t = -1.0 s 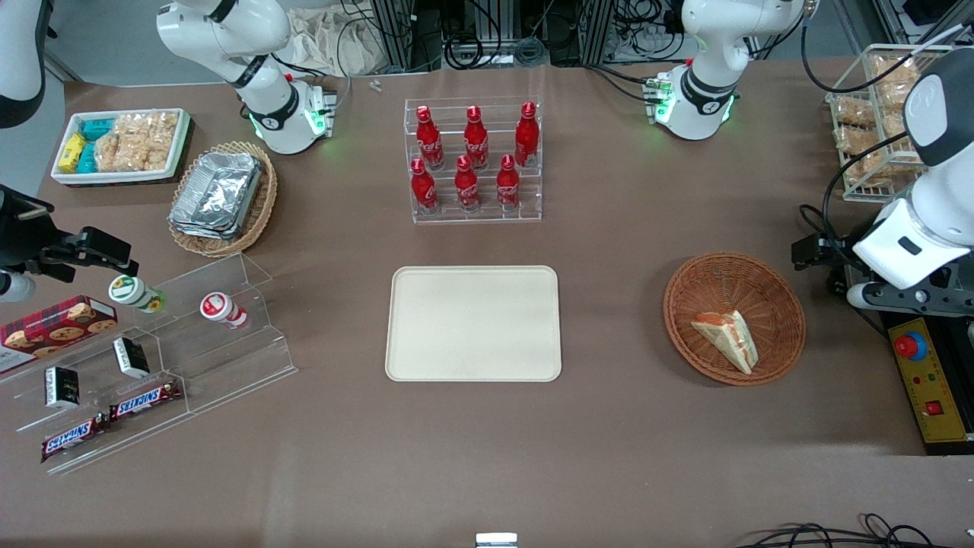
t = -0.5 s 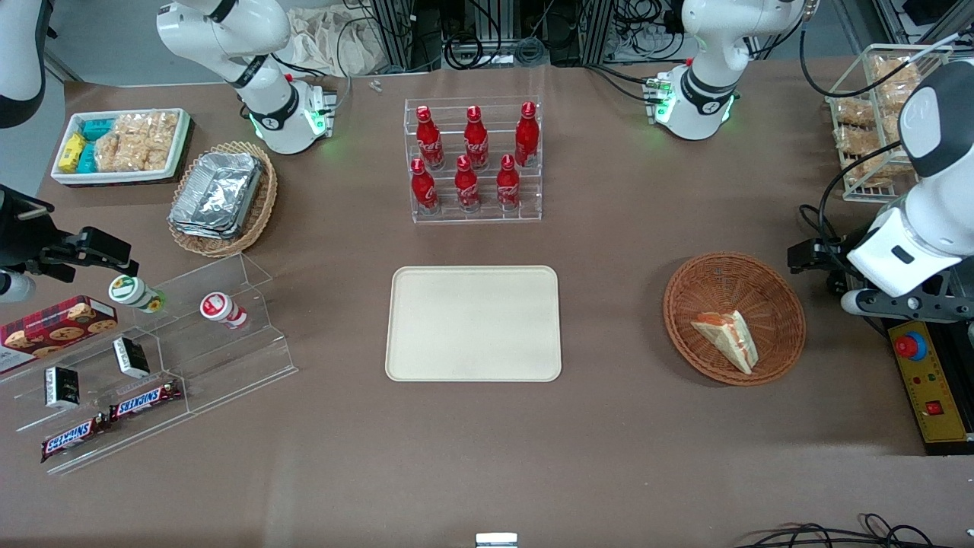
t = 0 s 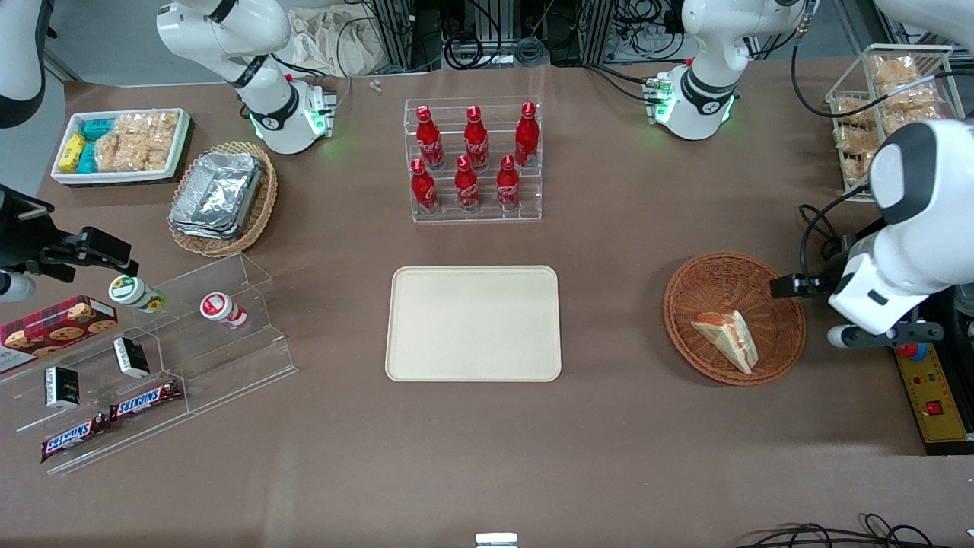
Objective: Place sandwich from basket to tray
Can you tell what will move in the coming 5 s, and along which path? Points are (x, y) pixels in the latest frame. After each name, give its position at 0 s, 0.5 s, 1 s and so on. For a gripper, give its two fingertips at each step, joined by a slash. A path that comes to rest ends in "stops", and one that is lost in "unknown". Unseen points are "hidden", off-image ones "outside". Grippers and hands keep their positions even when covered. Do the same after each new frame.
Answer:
wrapped triangular sandwich: (729, 338) (729, 338) (729, 338) (729, 338) (729, 338) (727, 333) (725, 307) (622, 313) (554, 326) (527, 332) (528, 333)
gripper: (777, 301)/(830, 297) (741, 337)/(779, 315) (721, 345)/(757, 322) (718, 345)/(751, 322) (714, 348)/(739, 330) (726, 342)/(737, 334) (735, 305)/(744, 301) (608, 291)/(619, 290) (543, 309)/(552, 309) (517, 323)/(526, 323) (520, 326)/(538, 328)

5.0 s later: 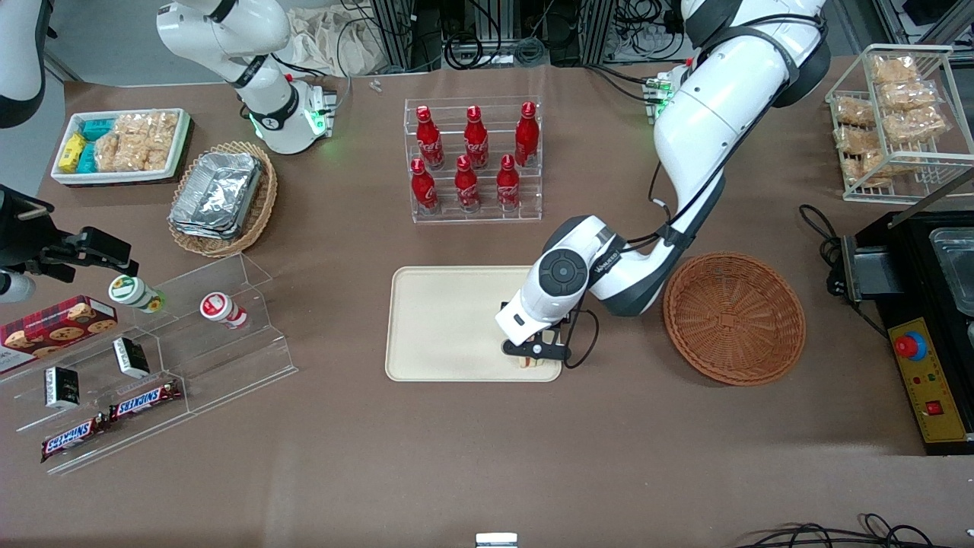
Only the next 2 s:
gripper: (520, 326)/(537, 327) (522, 320)/(565, 323) (596, 295)/(650, 291) (666, 287)/(724, 283) (753, 277)/(811, 281)

